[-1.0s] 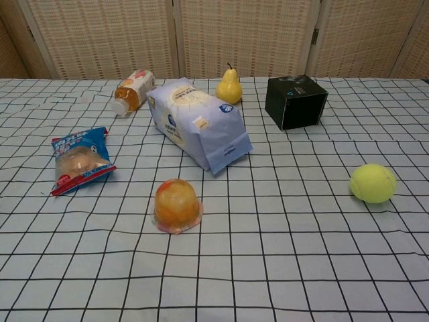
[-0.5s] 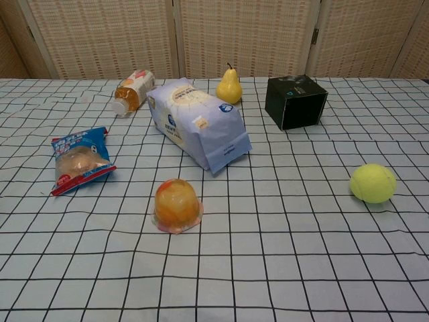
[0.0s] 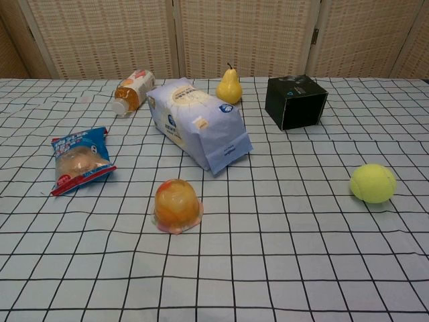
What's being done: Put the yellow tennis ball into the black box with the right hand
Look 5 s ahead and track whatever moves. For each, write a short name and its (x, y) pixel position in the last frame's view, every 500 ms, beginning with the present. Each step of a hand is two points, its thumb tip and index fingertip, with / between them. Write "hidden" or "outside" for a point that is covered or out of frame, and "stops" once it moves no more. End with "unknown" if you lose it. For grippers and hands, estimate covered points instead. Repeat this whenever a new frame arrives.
yellow tennis ball: (373, 183) (373, 183) (373, 183) (373, 183) (373, 179) (365, 169) (360, 160) (354, 150) (344, 141) (334, 133) (332, 127)
right robot hand: outside outside outside (424, 232)/(416, 221) (400, 226)/(392, 215) (383, 212)/(375, 202) (376, 200)/(369, 190) (368, 190)/(361, 179) (356, 177)/(350, 168) (344, 165)/(339, 156) (343, 158)/(338, 149)

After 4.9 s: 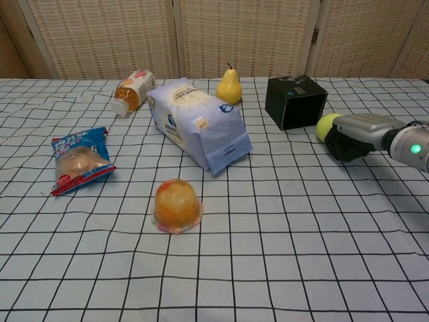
yellow tennis ball: (332, 128) (329, 124) (322, 121) (320, 119) (314, 116) (301, 110) (291, 106) (285, 104) stops
right robot hand: (344, 159)/(339, 150) (341, 152)/(335, 144) (332, 151)/(328, 143) (330, 147)/(325, 140) (329, 145)/(322, 142) (322, 145)/(318, 142) (317, 149)/(312, 137) (318, 144)/(298, 107) (330, 138)/(304, 103) (345, 137)/(332, 121) outside

